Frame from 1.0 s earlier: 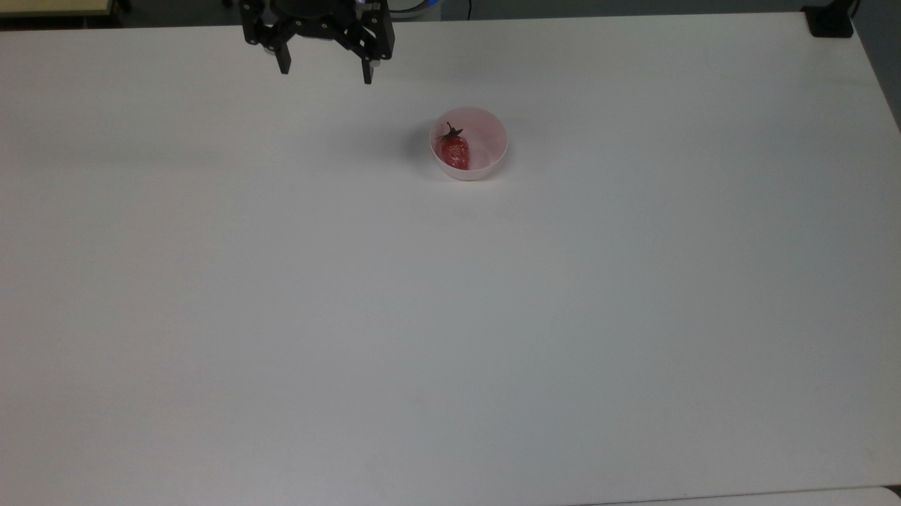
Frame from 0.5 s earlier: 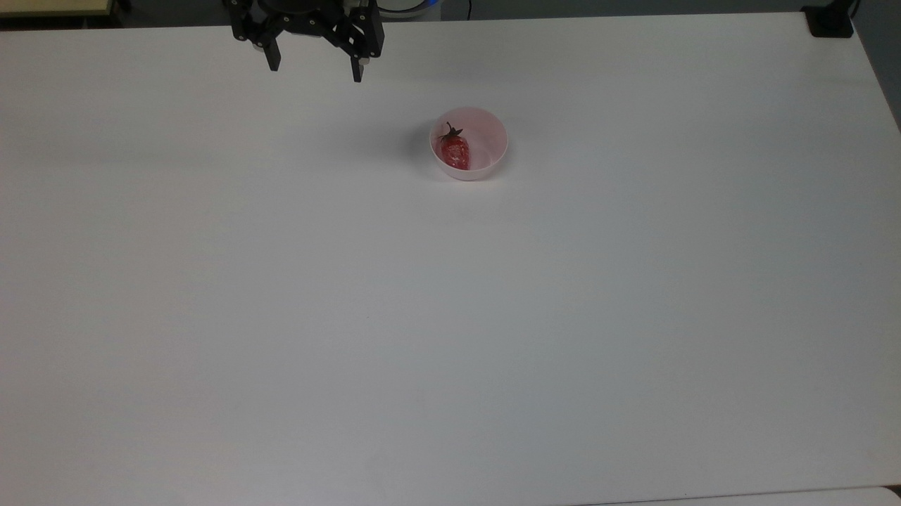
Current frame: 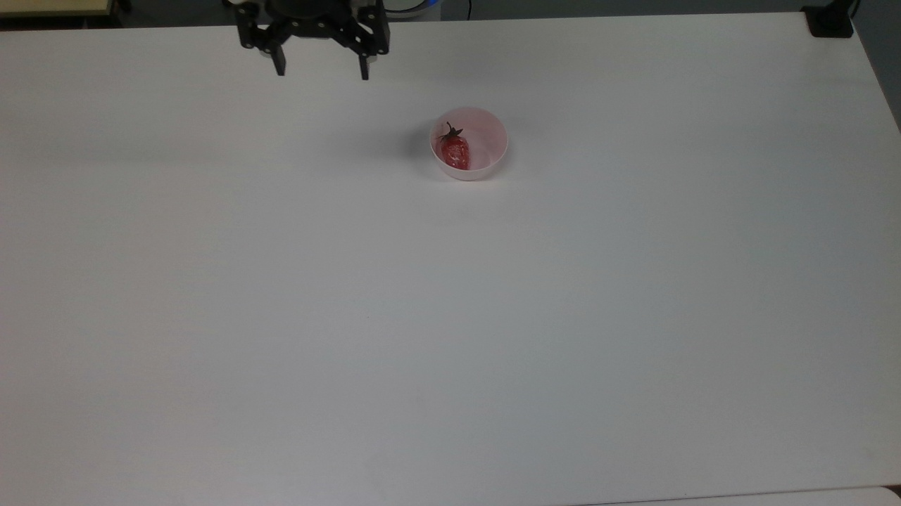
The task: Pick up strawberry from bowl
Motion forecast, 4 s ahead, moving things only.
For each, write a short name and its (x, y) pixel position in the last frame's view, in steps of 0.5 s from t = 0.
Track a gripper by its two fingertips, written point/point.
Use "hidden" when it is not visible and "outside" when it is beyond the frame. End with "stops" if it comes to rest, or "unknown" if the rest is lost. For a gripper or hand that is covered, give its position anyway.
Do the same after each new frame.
red strawberry: (453, 148) (453, 148) (454, 148) (460, 149) (465, 150) (464, 144) (423, 126) (333, 133) (298, 170)
gripper: (289, 70)/(363, 73) (409, 108)/(471, 98) (440, 137)/(481, 121) (449, 159)/(483, 144) (452, 162)/(475, 151) (457, 154)/(478, 145) (398, 128)/(427, 124) (313, 122)/(343, 121) (282, 186)/(309, 185)

